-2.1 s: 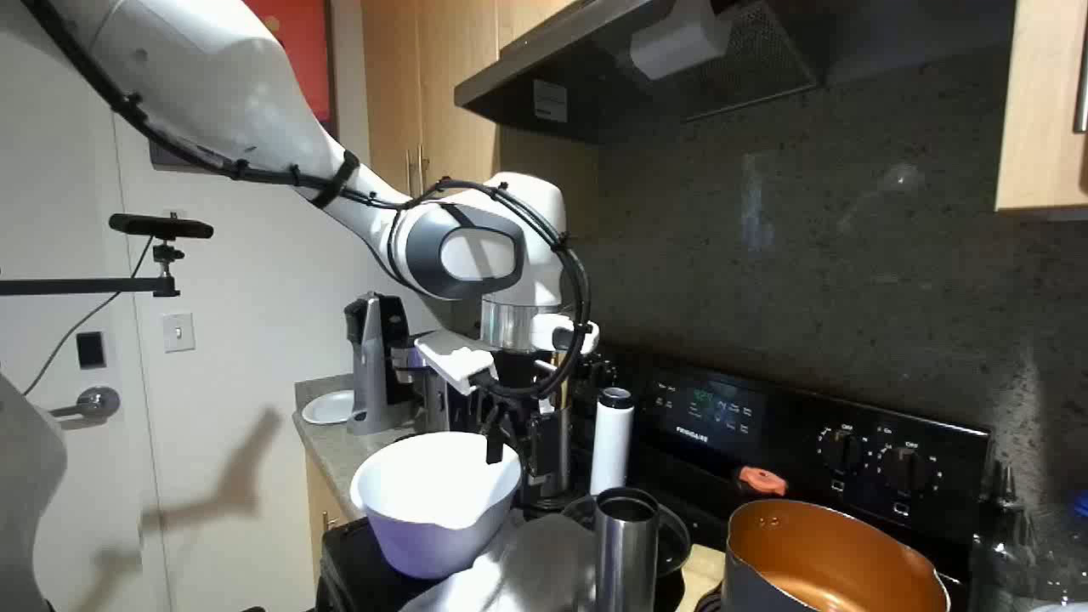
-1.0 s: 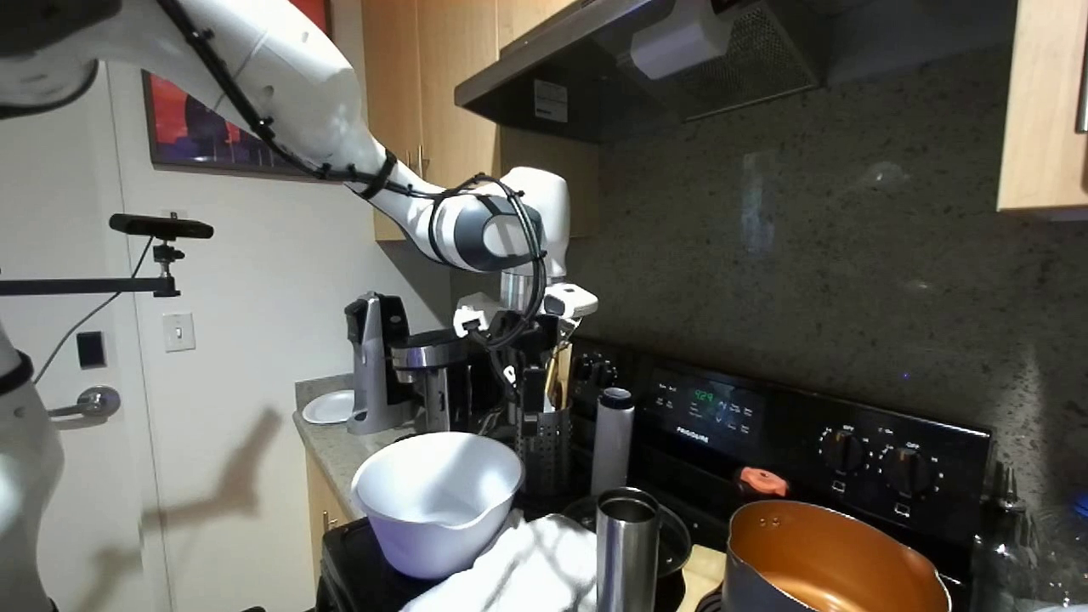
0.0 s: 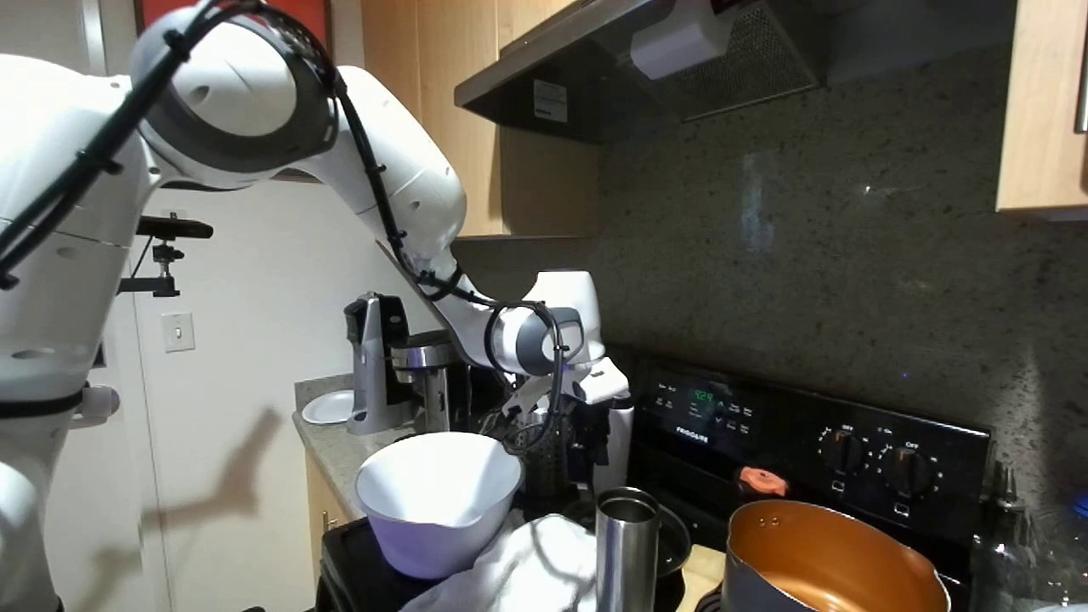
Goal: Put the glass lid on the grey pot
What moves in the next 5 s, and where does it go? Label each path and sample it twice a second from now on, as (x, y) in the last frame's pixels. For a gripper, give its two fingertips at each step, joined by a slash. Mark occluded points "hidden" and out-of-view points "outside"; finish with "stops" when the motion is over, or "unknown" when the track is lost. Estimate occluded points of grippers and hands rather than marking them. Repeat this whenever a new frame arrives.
glass lid: (626, 534) (626, 534) (626, 534) (626, 535) (627, 537) (628, 534) (630, 510) (635, 474) (654, 455) (705, 473) (756, 490)
gripper: (591, 497)/(603, 464) (606, 528)/(620, 495) (612, 522)/(623, 493) (622, 515)/(625, 504) (624, 514)/(626, 509) (624, 515)/(626, 509) (628, 482)/(630, 477) (632, 446)/(634, 442) (643, 415)/(646, 411) (682, 406)/(685, 402) (743, 431)/(748, 427)

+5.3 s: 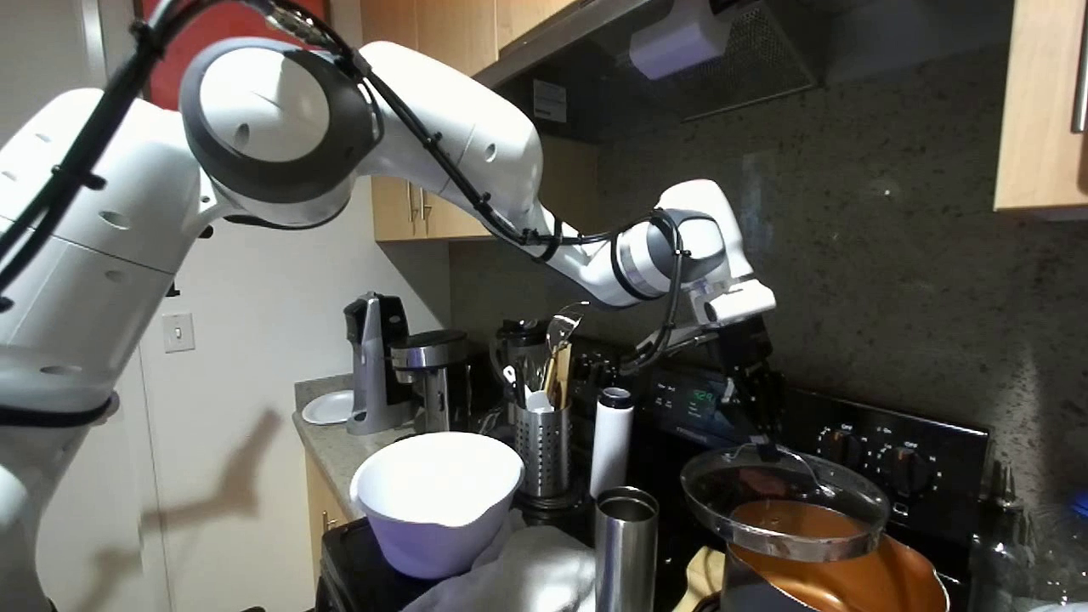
glass lid: (784, 500) (812, 532) (825, 542) (839, 537) (838, 549) (837, 558) stops
gripper: (772, 456)/(777, 452) (804, 491)/(809, 487) (814, 501)/(821, 497) (831, 492)/(838, 488) (828, 510)/(837, 506) (813, 503)/(846, 489) (779, 447)/(813, 427) (732, 400)/(751, 385) (689, 393)/(692, 376) (614, 418)/(617, 397) (527, 450)/(537, 420)

